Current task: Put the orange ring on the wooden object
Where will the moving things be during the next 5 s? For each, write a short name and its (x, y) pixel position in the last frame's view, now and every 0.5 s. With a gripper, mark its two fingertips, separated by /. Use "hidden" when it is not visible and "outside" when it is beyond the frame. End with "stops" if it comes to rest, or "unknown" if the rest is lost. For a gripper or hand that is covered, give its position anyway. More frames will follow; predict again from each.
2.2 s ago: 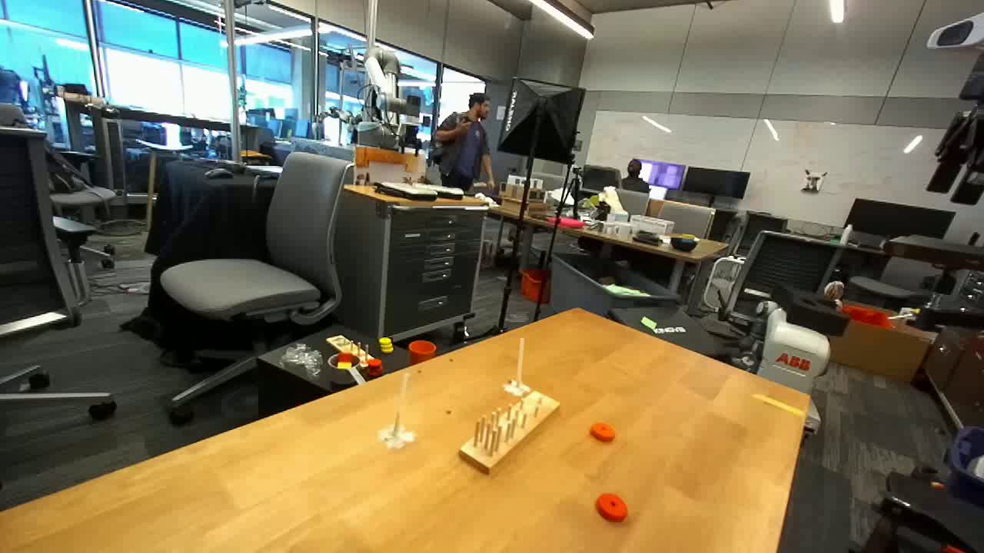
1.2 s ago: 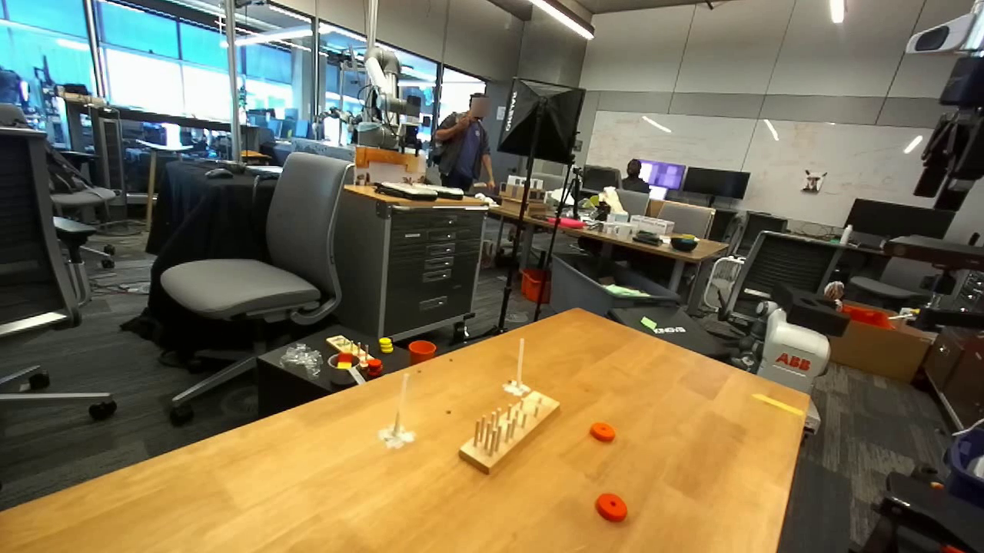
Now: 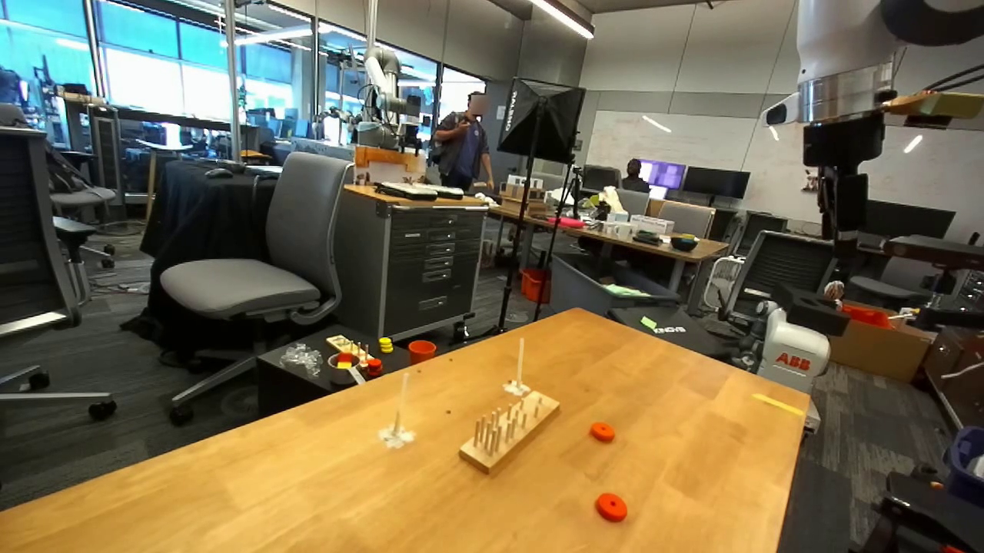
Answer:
gripper: (831, 238)/(843, 256) (831, 237)/(844, 255) (817, 258)/(832, 277) (791, 284)/(804, 305) (759, 304)/(762, 323) (713, 336)/(698, 353) (676, 349)/(649, 366) (664, 361)/(635, 377) (642, 386)/(611, 401) (631, 405)/(599, 422) (629, 416)/(597, 434)

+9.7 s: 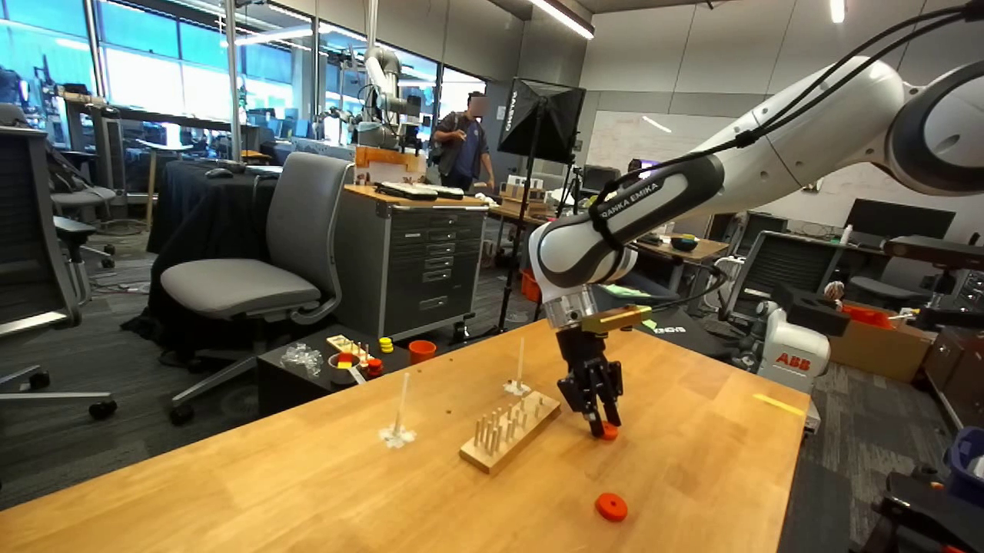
orange ring: (606, 430) (592, 415) (575, 402) (562, 392) (556, 389) (553, 393) (551, 390) (551, 392) (549, 385) (548, 369) (548, 363)
gripper: (616, 427)/(601, 434) (606, 415)/(592, 422) (586, 401)/(570, 408) (572, 389)/(554, 396) (568, 384)/(549, 391) (566, 390)/(546, 397) (564, 387)/(544, 393) (565, 391)/(544, 398) (565, 387)/(542, 392) (560, 368)/(538, 371) (564, 361)/(542, 364)

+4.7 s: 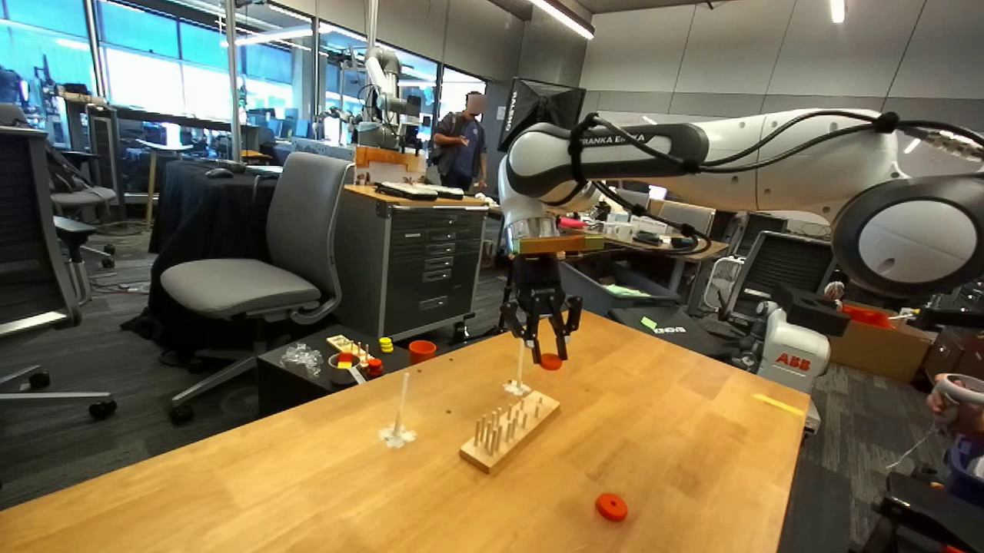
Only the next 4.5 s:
orange ring: (549, 361) (548, 365) (548, 372) (548, 386) (546, 396) (543, 398) (539, 401) (538, 404) (541, 408) (541, 412)
gripper: (564, 361)/(541, 364) (564, 361)/(542, 364) (561, 370)/(539, 373) (563, 386)/(541, 391) (559, 395)/(537, 400) (554, 404)/(532, 408) (551, 402)/(529, 406) (551, 403)/(529, 407) (555, 407)/(533, 411) (564, 401)/(525, 408)

